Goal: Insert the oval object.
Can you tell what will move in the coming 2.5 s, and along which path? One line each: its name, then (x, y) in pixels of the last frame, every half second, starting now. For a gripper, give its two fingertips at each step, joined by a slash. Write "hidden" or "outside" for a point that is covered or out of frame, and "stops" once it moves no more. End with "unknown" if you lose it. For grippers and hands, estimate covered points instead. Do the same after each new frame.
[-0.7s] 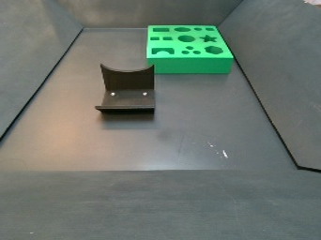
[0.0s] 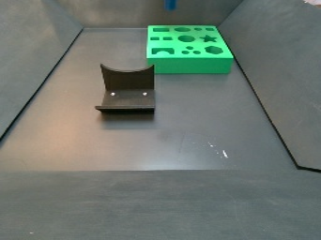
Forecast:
blue oval peg: (171, 5) (175, 12) (181, 13) (182, 15) (185, 16) (181, 20)
robot gripper: outside outside (185, 3)/(184, 1) (185, 5)/(183, 3) (185, 8)/(184, 6) (180, 14)/(179, 11)

